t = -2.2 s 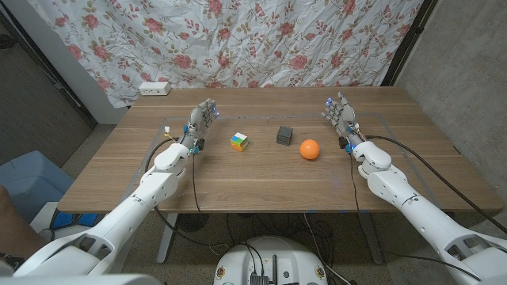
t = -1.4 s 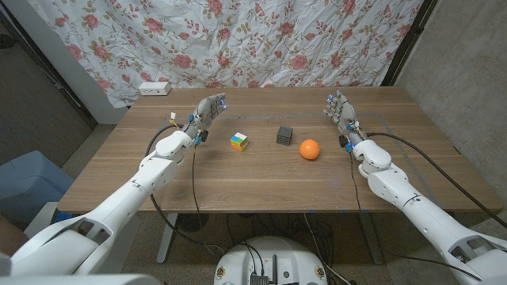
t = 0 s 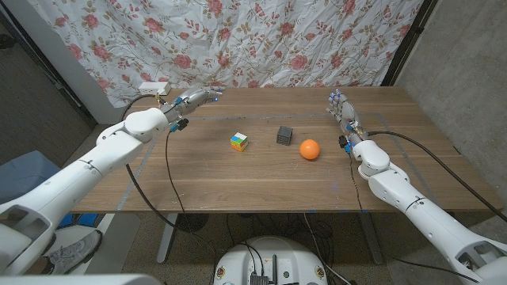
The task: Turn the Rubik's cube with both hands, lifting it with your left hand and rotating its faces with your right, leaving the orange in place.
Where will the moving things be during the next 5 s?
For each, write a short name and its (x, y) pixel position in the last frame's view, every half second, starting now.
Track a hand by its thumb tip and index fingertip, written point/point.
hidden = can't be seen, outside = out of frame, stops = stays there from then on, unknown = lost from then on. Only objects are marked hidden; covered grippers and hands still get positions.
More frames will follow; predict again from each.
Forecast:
left hand: (217, 94) (226, 101) (228, 112) (230, 119) (228, 123) (227, 130) (230, 136) (234, 141) (236, 144) stops

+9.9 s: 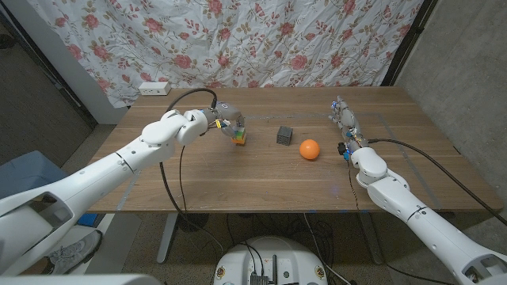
Rubik's cube: (238, 136) (241, 130) (245, 127) (248, 123) (253, 118) (256, 113) (259, 108) (262, 104) (266, 100) (269, 98) (271, 96)
left hand: (234, 137) (236, 130) (239, 127) (242, 122) (244, 118) (247, 113) (250, 109) (253, 106) (256, 102) (260, 100) (264, 99)
right hand: (329, 116)/(333, 103) (329, 116)/(333, 102) (329, 115)/(333, 101) (327, 110)/(330, 96) (322, 106)/(324, 91) (317, 102)/(318, 87) (313, 98)/(311, 84) (308, 93)/(306, 81) (302, 88)/(300, 77) (296, 88)/(295, 77) (291, 88)/(292, 78)

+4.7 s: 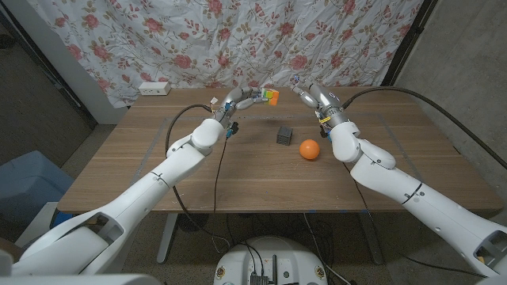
right hand: (294, 88)/(293, 78) (289, 89)/(291, 79) (283, 89)/(289, 80) (278, 90)/(286, 82) (276, 92)/(283, 83) (275, 95)/(280, 85) stops

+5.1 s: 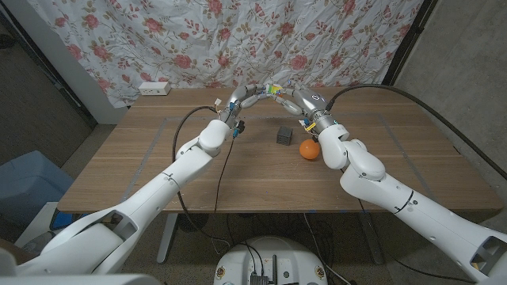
right hand: (273, 97)/(280, 89) (274, 96)/(280, 89) (276, 92)/(280, 85) (279, 87)/(280, 80) (282, 87)/(281, 79) (284, 87)/(281, 79) (280, 89)/(282, 82) (278, 90)/(283, 84) (277, 91)/(283, 85) stops

